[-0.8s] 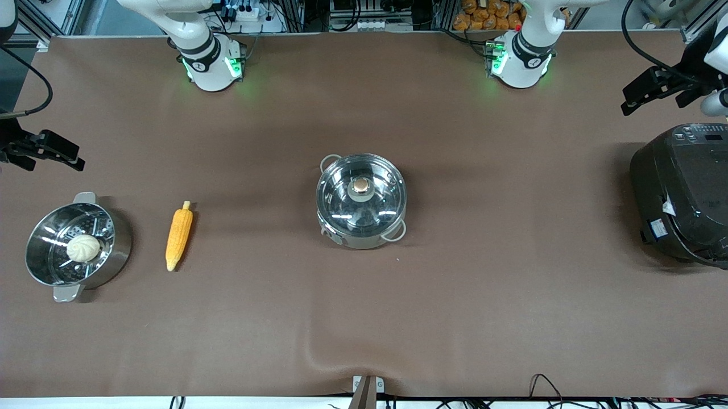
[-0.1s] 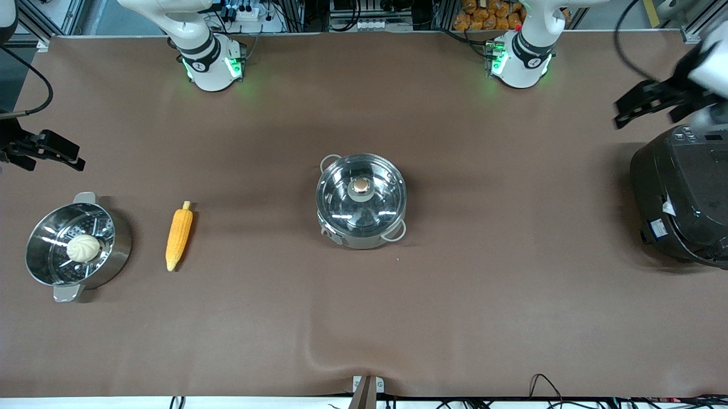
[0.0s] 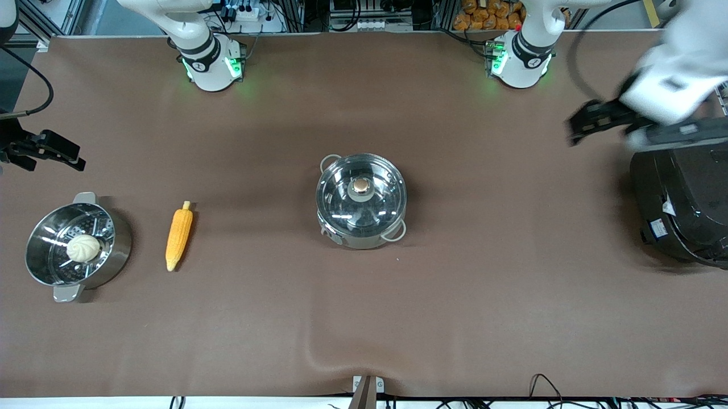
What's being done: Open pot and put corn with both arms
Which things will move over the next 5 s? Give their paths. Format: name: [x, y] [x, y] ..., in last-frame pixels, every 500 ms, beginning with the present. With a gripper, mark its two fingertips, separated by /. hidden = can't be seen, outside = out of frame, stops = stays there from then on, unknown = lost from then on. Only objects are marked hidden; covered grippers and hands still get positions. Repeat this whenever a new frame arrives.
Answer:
glass pot lid with knob: [361, 193] [361, 193] [361, 193] [361, 193] [361, 193] [361, 193] [371, 192] [427, 187] [520, 197] [538, 213] [542, 223]
yellow corn cob: [179, 235] [179, 235] [179, 235] [179, 235] [179, 235] [179, 235] [179, 235] [179, 235] [180, 235] [178, 240] [226, 235]
robot's left gripper: [575, 141]/[623, 136] [434, 179]/[473, 166] [369, 197]/[400, 178] [349, 198]/[375, 178] [348, 198]/[373, 177] [350, 195]/[368, 180] [354, 195]/[367, 183] [421, 180]/[438, 167] [518, 198]/[537, 189] [533, 217]/[549, 211] [542, 222]/[556, 218]
robot's right gripper: [37, 167]/[82, 167] [44, 169]/[89, 169] [77, 190]/[118, 189] [115, 219]/[150, 218] [133, 235]/[165, 236] [152, 239]/[180, 240] [168, 236]/[196, 238] [166, 231]/[194, 233] [174, 232]/[188, 233] [168, 239]/[180, 238] [209, 233]/[223, 229]

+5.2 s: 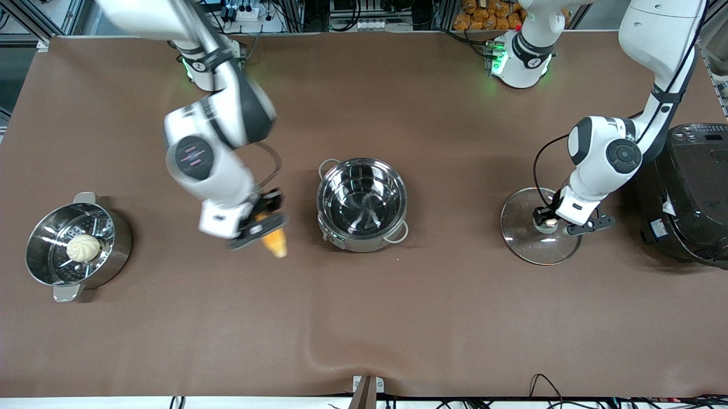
yellow corn cob: [268, 228] [340, 218] [359, 210] stops
robot's left gripper: [539, 223]/[554, 219] [540, 229]/[569, 222] [573, 219]/[611, 210] [606, 202]/[650, 191] [605, 188]/[649, 177] [602, 173]/[647, 162] [603, 172]/[648, 161] [603, 172]/[648, 161] [600, 171]/[645, 161] [603, 169]/[648, 158] [629, 163]/[675, 150]
robot's right gripper: [257, 222]/[269, 216] [324, 217]/[334, 208] [346, 210]/[355, 202] [344, 203]/[367, 192] [304, 219]/[338, 213] [208, 245]/[246, 240] [134, 226]/[175, 220] [71, 189]/[114, 184] [49, 163]/[92, 163] [41, 149]/[86, 152] [34, 149]/[81, 149]

